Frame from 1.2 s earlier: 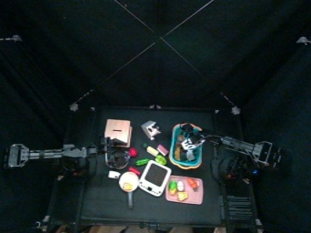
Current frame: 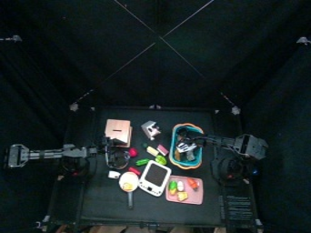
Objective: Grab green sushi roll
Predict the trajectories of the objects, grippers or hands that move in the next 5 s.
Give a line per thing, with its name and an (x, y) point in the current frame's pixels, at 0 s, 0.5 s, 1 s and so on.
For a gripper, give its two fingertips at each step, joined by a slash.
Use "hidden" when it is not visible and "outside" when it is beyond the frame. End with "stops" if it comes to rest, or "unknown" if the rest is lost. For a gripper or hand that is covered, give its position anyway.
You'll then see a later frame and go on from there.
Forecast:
robot's right gripper: (184, 154)/(193, 150) (184, 154)/(193, 149) (183, 155)/(192, 150) (178, 154)/(187, 149) (178, 155)/(186, 150) (179, 155)/(188, 150) (181, 155)/(189, 150) (180, 155)/(189, 150) (180, 156)/(189, 152) stops

